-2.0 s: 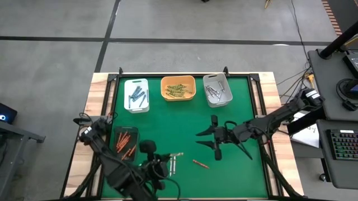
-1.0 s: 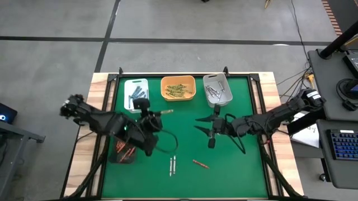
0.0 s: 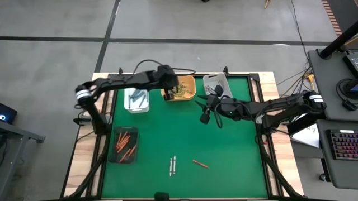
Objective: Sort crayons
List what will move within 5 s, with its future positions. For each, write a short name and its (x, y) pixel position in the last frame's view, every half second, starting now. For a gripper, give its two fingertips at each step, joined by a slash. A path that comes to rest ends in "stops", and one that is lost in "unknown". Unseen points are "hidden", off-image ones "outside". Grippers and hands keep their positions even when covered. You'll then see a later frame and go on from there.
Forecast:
orange crayon: (201, 164) (201, 164) (201, 164) (201, 164) (201, 164) hidden hidden hidden hidden hidden (163, 141)
robot's left gripper: (174, 84)/(174, 84) (174, 85)/(174, 86) (175, 81)/(175, 84) (176, 90)/(176, 92) (170, 112)/(171, 114) (167, 125)/(167, 128) (166, 127)/(166, 130) (167, 128)/(167, 131) (169, 129)/(169, 132) (167, 128)/(168, 131) (153, 126)/(153, 130)
robot's right gripper: (195, 101)/(197, 96) (196, 102)/(198, 97) (196, 103)/(198, 100) (193, 120)/(194, 117) (190, 137)/(190, 133) (195, 152)/(196, 147) (201, 165)/(203, 161) (202, 167)/(204, 163) (203, 165)/(203, 165) (193, 156)/(193, 156) (163, 141)/(163, 141)

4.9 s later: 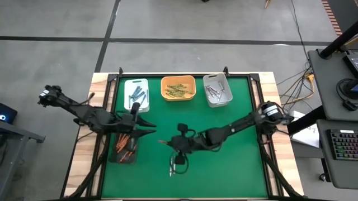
orange crayon: (167, 143) (148, 136) (135, 134) (131, 133) (130, 135) (129, 136) (129, 142) (129, 147) stops
robot's left gripper: (157, 127)/(156, 130) (148, 118)/(148, 122) (146, 117)/(146, 120) (145, 116)/(145, 120) (147, 117)/(147, 120) (148, 118)/(148, 121) (148, 117)/(148, 121) (148, 118)/(148, 121) (156, 124)/(156, 127) (167, 134)/(167, 137) (173, 152)/(173, 154)
robot's right gripper: (168, 144)/(168, 144) (148, 134)/(148, 134) (134, 133)/(134, 133) (131, 129)/(131, 129) (130, 128)/(130, 128) (131, 131)/(131, 131) (131, 132)/(132, 128) (133, 138)/(133, 133) (167, 152)/(166, 148) (203, 159)/(202, 155) (224, 166)/(223, 163)

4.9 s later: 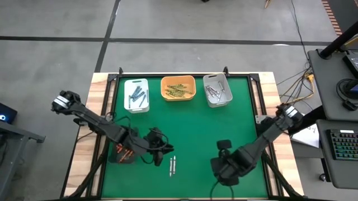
pale lilac crayon: (171, 167) (171, 167) (171, 167) hidden hidden hidden hidden (171, 161) (174, 150) (169, 125) (169, 104)
robot's left gripper: (173, 147)/(173, 149) (172, 163)/(173, 166) (169, 169)/(171, 171) (171, 163)/(173, 165) (166, 160)/(171, 164) (168, 161)/(173, 165) (168, 160)/(173, 164) (169, 157)/(170, 158) (177, 147)/(177, 147) (171, 123)/(171, 123) (168, 97)/(168, 97)
robot's right gripper: (221, 165)/(221, 161) (226, 171)/(226, 168) (227, 178)/(227, 175) (226, 178)/(225, 175) (226, 175)/(226, 172) (226, 175)/(226, 173) (226, 175)/(226, 172) (221, 175)/(220, 172) (206, 175)/(205, 173) (197, 151)/(197, 149) (196, 128)/(196, 126)

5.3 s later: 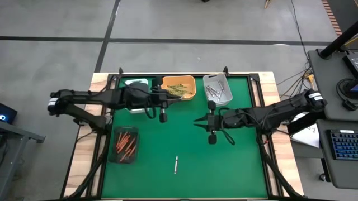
pale lilac crayon: (177, 99) (175, 106) (179, 108) (184, 110) (187, 112) (189, 109) hidden hidden hidden (213, 88) (213, 88)
robot's left gripper: (180, 98)/(180, 98) (179, 104)/(179, 104) (181, 108)/(181, 108) (187, 109)/(187, 109) (189, 109)/(189, 109) (187, 107)/(186, 112) (177, 104)/(177, 111) (178, 106)/(177, 113) (178, 107)/(178, 114) (180, 108)/(180, 114) (187, 125)/(189, 130)
robot's right gripper: (194, 124)/(194, 122) (187, 123)/(187, 121) (184, 118)/(185, 113) (183, 118)/(184, 111) (183, 115)/(184, 113) (184, 112)/(185, 112) (203, 87)/(203, 87) (217, 87)/(218, 87) (218, 88)/(219, 87) (218, 86)/(220, 84) (215, 90)/(216, 89)

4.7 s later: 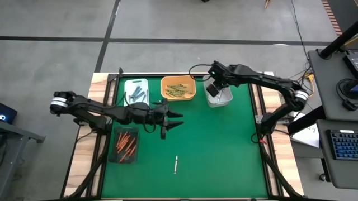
pale lilac crayon: (176, 165) (176, 165) (176, 165) (176, 165) (176, 165) (175, 165) (174, 166) (174, 165) (175, 154) (178, 146) (180, 139)
robot's left gripper: (183, 115)/(183, 121) (185, 130)/(188, 135) (175, 149)/(178, 153) (174, 159)/(178, 164) (174, 160)/(177, 165) (174, 161)/(177, 166) (174, 163)/(176, 166) (174, 164)/(174, 165) (175, 154)/(175, 154) (180, 138)/(180, 138) (185, 135)/(185, 135)
robot's right gripper: (217, 84)/(219, 82) (214, 101)/(215, 99) (216, 125)/(217, 123) (215, 129)/(215, 127) (214, 130)/(214, 128) (214, 129)/(214, 127) (214, 129)/(214, 127) (214, 129)/(214, 127) (215, 135)/(215, 133) (207, 139)/(208, 137) (201, 138)/(201, 135)

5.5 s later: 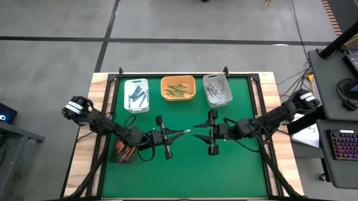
pale lilac crayon: (182, 132) (183, 132) (185, 128) (193, 109) hidden (219, 89) stops
robot's left gripper: (184, 132)/(184, 132) (185, 131)/(185, 131) (184, 128)/(185, 132) (175, 114)/(178, 120) (173, 113)/(177, 119) (173, 112)/(177, 118) (169, 110)/(173, 116) (161, 116)/(162, 120) (154, 113)/(154, 114) (139, 107)/(139, 109) (134, 107)/(134, 109)
robot's right gripper: (193, 134)/(193, 127) (185, 135)/(185, 128) (185, 130)/(185, 130) (194, 99)/(194, 98) (211, 79)/(212, 79) (211, 82)/(214, 80) (208, 83)/(211, 81) (208, 114)/(208, 111) (215, 117)/(215, 114) (218, 117)/(218, 114) (223, 117)/(223, 115)

